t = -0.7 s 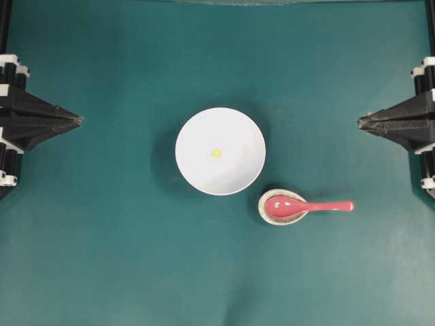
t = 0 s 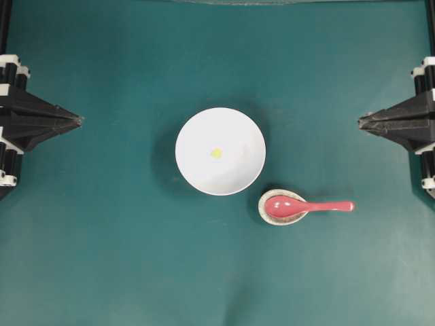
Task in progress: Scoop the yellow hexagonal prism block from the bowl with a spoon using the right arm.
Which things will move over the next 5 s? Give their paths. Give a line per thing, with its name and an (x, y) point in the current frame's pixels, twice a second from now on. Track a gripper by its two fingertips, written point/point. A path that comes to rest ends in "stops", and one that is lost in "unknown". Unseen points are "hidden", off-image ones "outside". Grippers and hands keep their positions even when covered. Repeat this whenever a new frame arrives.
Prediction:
red spoon: (307, 206) (307, 206) (307, 206) (307, 206) (307, 206) (307, 206) (307, 206) (305, 208) (295, 195) (280, 173) (265, 151)
robot's right gripper: (368, 134)/(366, 116) (359, 153)/(355, 103) (320, 185)/(314, 141) (317, 210)/(311, 170) (318, 219)/(316, 182) (324, 220)/(321, 183) (322, 226)/(320, 190) (321, 219)/(320, 197) (320, 217)/(318, 194) (298, 183)/(298, 159) (282, 157)/(284, 134)

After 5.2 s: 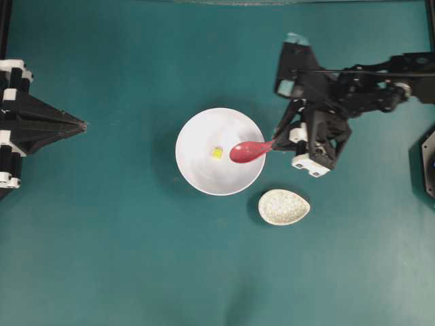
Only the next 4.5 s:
red spoon: (261, 148) (254, 145) (253, 147) (238, 144) (222, 142) (216, 139) (215, 137) (230, 124) (240, 117) (243, 119)
small yellow block: (217, 153) (217, 153) (217, 153) (207, 148) (195, 144) (190, 141) (188, 139) (204, 125) (215, 119) (217, 120)
robot's right gripper: (275, 153)/(277, 132) (264, 149)/(268, 128) (262, 152)/(266, 131) (246, 155)/(250, 134) (227, 145)/(232, 125) (224, 144)/(229, 123) (223, 144)/(228, 122) (244, 138)/(246, 111) (259, 133)/(261, 105) (262, 133)/(264, 106)

